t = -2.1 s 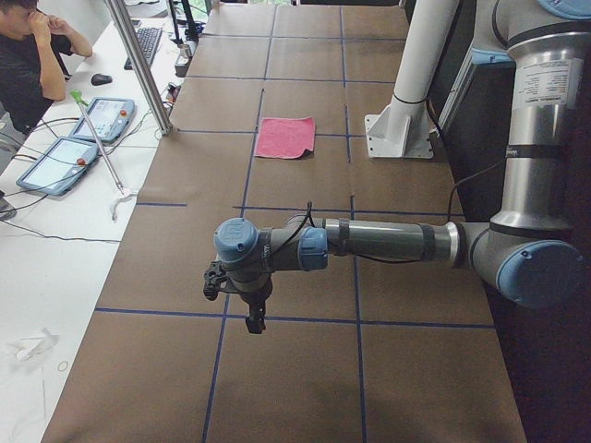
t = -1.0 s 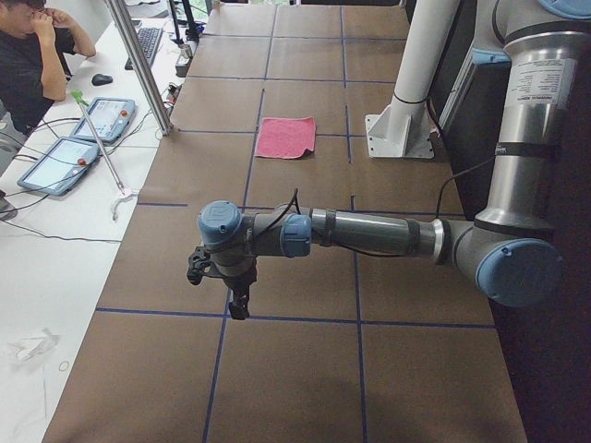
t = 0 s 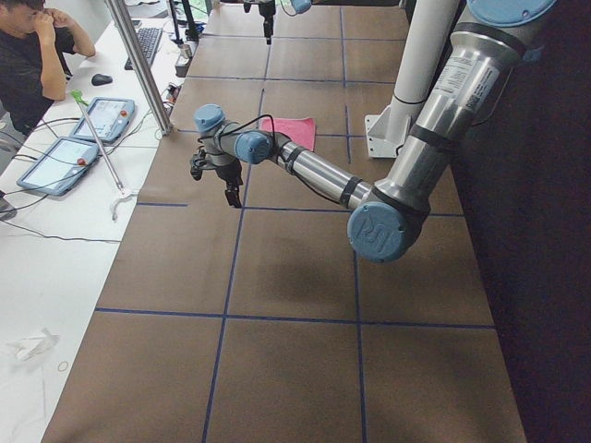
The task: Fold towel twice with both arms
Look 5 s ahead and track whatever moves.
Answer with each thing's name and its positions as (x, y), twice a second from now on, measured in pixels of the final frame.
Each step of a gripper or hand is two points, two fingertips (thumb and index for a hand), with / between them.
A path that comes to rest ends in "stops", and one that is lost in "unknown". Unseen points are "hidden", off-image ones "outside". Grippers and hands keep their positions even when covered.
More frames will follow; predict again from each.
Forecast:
robot's left gripper: (239, 207)/(241, 187) (266, 167)/(262, 150) (290, 150)/(281, 135) (309, 144)/(296, 132) (313, 146)/(299, 135) (313, 150)/(299, 139) (312, 154)/(298, 142) (312, 157)/(299, 145) (312, 159)/(300, 147) (313, 158)/(303, 149) (310, 156)/(307, 153)
robot's right gripper: (270, 45)/(272, 36) (282, 70)/(287, 60) (293, 88)/(301, 79) (296, 100)/(307, 91) (292, 109)/(304, 99) (301, 115)/(312, 105) (306, 117)/(317, 107) stops

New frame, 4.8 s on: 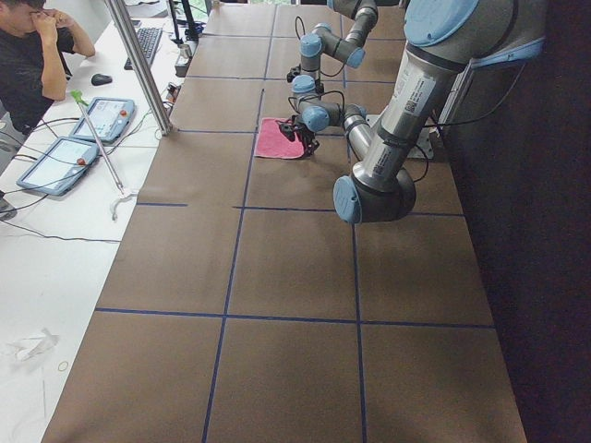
hand on the left: (33, 18)/(36, 14) (30, 19)/(32, 14) (26, 20)/(29, 13) (22, 20)/(25, 13) (19, 21)/(22, 13) (16, 21)/(19, 13) (13, 22)/(16, 14) (16, 21)/(19, 14) (20, 20)/(22, 13) (23, 20)/(25, 13) (10, 23)/(13, 17)
hand on the right: (46, 18)/(42, 12) (44, 15)/(39, 9) (41, 13)/(37, 7) (39, 10)/(34, 4) stops
robot's left gripper: (311, 156)/(306, 152) (309, 155)/(308, 153) (308, 154)/(308, 154) (307, 153)/(307, 153) (307, 153)/(307, 153) (307, 153)/(307, 152) (307, 152)/(307, 152) (307, 152)/(307, 151) (307, 150)/(307, 150) (310, 143)/(310, 143) (316, 141)/(316, 141)
robot's right gripper: (306, 117)/(318, 107) (306, 117)/(318, 107) (306, 122)/(317, 112) (305, 125)/(316, 116) (306, 122)/(318, 113) (308, 123)/(317, 115) (312, 121)/(314, 119) (313, 120)/(313, 120) (312, 119)/(312, 119) (312, 115)/(312, 115) (316, 111)/(316, 111)

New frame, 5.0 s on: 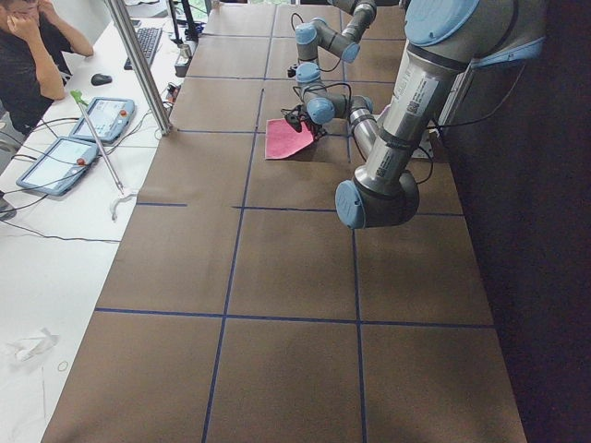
hand on the left: (10, 23)/(13, 17) (11, 24)/(15, 18) (27, 21)/(30, 15) (25, 23)/(27, 18) (26, 21)/(28, 16) (28, 19)/(28, 13) (32, 19)/(34, 13) stops
hand on the right: (38, 6)/(32, 2) (41, 6)/(35, 1) (39, 15)/(33, 10) (39, 13)/(33, 8) (39, 14)/(33, 9) (39, 15)/(32, 10) (43, 16)/(37, 11) stops
robot's left gripper: (316, 141)/(316, 141) (320, 141)/(320, 141) (321, 140)/(321, 140) (315, 140)/(315, 139) (306, 141)/(306, 140) (299, 141)/(298, 141) (293, 142)/(292, 142) (286, 145)/(285, 145) (283, 146)/(282, 146) (282, 146)/(282, 146) (281, 148)/(276, 144)
robot's right gripper: (316, 111)/(316, 111) (321, 107)/(321, 107) (323, 108)/(323, 108) (316, 107)/(316, 107) (309, 109)/(309, 109) (302, 111)/(302, 111) (296, 112)/(296, 112) (292, 113)/(292, 113) stops

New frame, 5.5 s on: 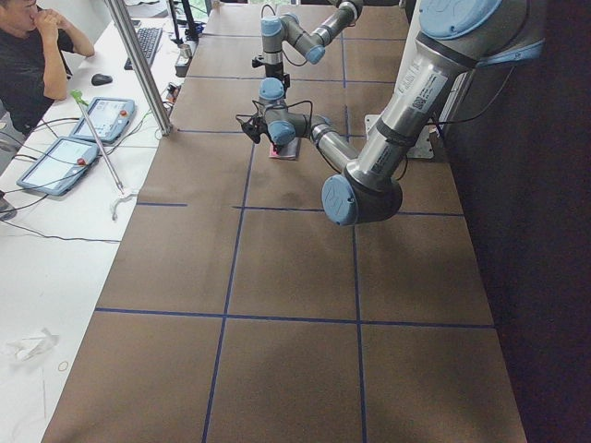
hand on the left: (34, 18)/(35, 13) (38, 17)/(45, 10) (40, 17)/(49, 9) (39, 17)/(46, 10) (35, 17)/(41, 9) stops
robot's left gripper: (275, 151)/(261, 136) (268, 148)/(259, 130) (272, 150)/(269, 130) (285, 161)/(286, 142) (291, 170)/(291, 152) (291, 167)/(290, 149) (291, 163)/(290, 150) (292, 162)/(291, 152) (292, 158)/(292, 155) (293, 154)/(293, 153) (290, 137)/(290, 136)
robot's right gripper: (271, 106)/(284, 100) (265, 87)/(278, 81) (270, 71)/(278, 65) (278, 58)/(279, 49) (276, 39)/(275, 29) (275, 33)/(274, 24) stops

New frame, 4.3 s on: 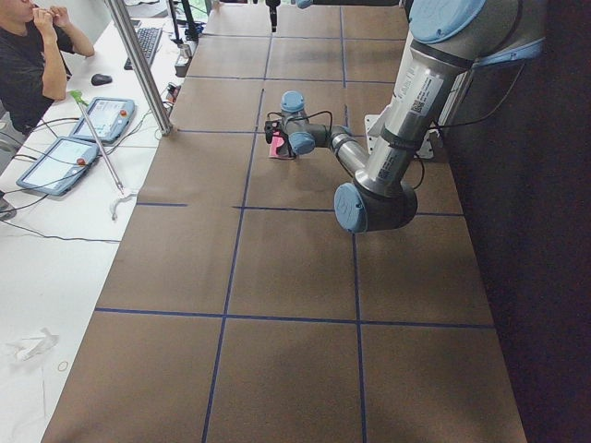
pink and grey towel: (284, 138) (284, 135) (283, 132) (283, 129) (286, 126) stops
hand on the left: (32, 15)/(34, 9) (34, 15)/(37, 10) (36, 16)/(40, 10) (38, 16)/(43, 10) (38, 16)/(43, 9) (39, 16)/(45, 10) (40, 17)/(47, 11) (40, 19)/(46, 12) (39, 21)/(45, 12) (38, 23)/(44, 13) (44, 24)/(54, 15)
robot's left gripper: (292, 156)/(292, 155) (293, 145)/(293, 145) (286, 128)/(286, 127) (283, 117)/(283, 116) (291, 113)/(291, 113) (296, 114)/(296, 113) (288, 114)/(295, 105) (273, 117)/(283, 103) (256, 129)/(266, 113) (230, 168)/(238, 147) (212, 239)/(221, 211)
robot's right gripper: (275, 32)/(273, 23) (275, 33)/(273, 23) (275, 32)/(273, 23) (275, 32)/(274, 23) (275, 31)/(274, 22) (275, 30)/(274, 22) (274, 30)/(273, 21) (271, 28)/(270, 19) (267, 23)/(266, 14) (262, 14)/(261, 6) (265, 11)/(264, 4)

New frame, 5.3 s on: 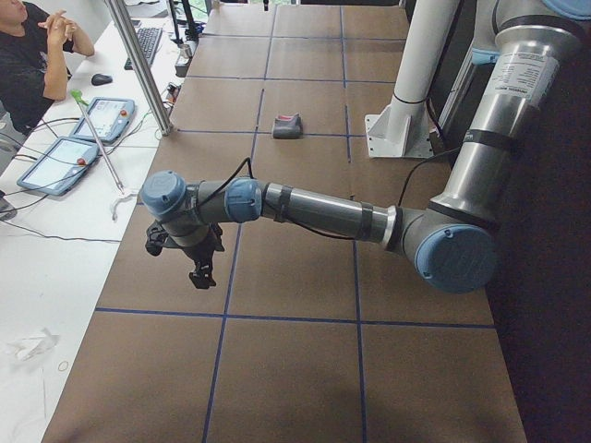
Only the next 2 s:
hand on the left: (48, 25)/(61, 17) (46, 22)/(55, 12) (43, 19)/(50, 6) (41, 16)/(44, 1) (39, 16)/(39, 1)
hand on the right: (56, 23)/(53, 16) (55, 21)/(52, 11) (54, 18)/(51, 7) (53, 16)/(51, 2) (50, 17)/(48, 3)
robot's left gripper: (214, 282)/(222, 251) (236, 331)/(245, 298) (240, 337)/(246, 303) (240, 344)/(246, 310) (239, 343)/(245, 310)

